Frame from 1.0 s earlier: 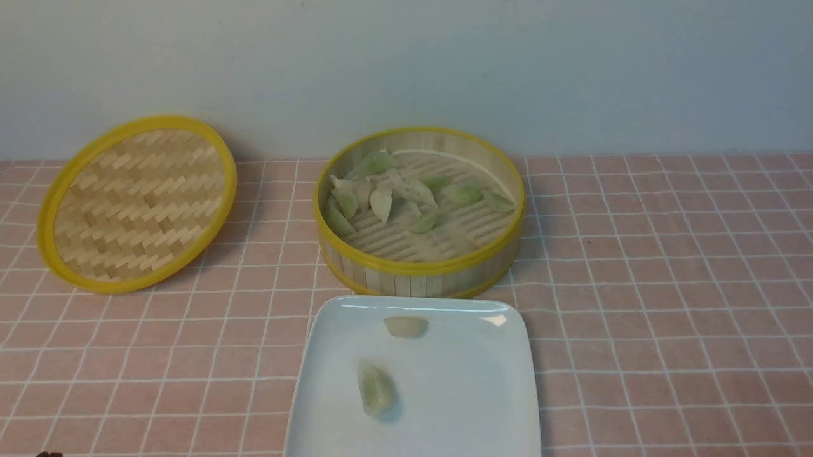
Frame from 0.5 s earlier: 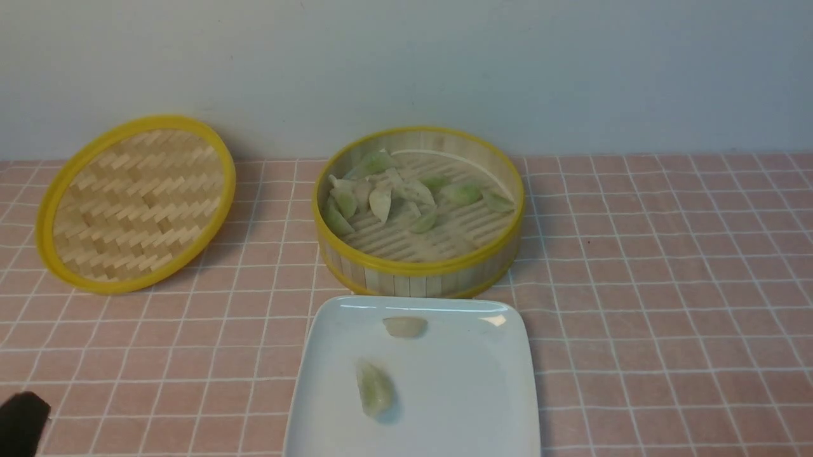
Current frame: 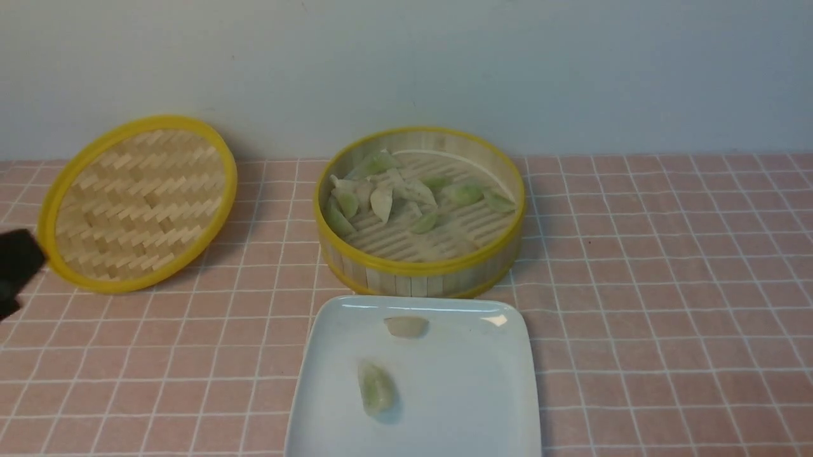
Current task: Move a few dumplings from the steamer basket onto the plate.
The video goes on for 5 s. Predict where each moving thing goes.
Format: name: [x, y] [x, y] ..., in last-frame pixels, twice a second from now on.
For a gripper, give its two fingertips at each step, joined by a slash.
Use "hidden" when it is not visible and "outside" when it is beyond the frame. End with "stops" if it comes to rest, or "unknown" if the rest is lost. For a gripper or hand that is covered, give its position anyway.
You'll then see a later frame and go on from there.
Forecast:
green dumpling: [423, 221] [423, 221] [423, 221] [421, 221] hidden [399, 392] [408, 423] [403, 415] stops
robot's left gripper: [38, 248]/[38, 248] [292, 203]/[292, 203] [397, 214]/[397, 214] [418, 203]/[441, 215] [415, 198]/[427, 204] [409, 333]/[423, 340] [402, 380]/[436, 402] [374, 158]/[377, 159] [372, 183]/[401, 194] [376, 197]/[387, 201] [370, 153]/[382, 157]

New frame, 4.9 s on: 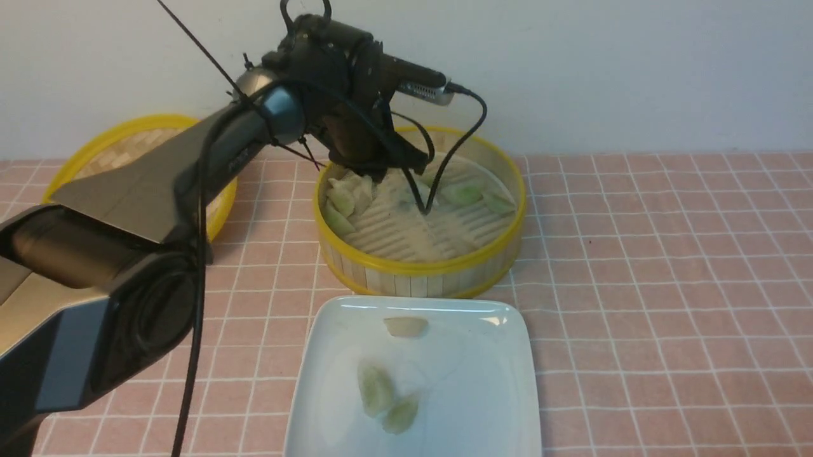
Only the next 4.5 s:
pale white dumpling: [382, 190] [354, 193] [362, 244] [395, 326] [414, 376] stops
robot's left gripper: [369, 170]/[381, 175] [376, 103]/[389, 107] [361, 333]/[374, 339] [398, 330]/[427, 346] [355, 172]/[355, 172] [132, 281]/[132, 281] outside [30, 424]/[30, 424] outside outside

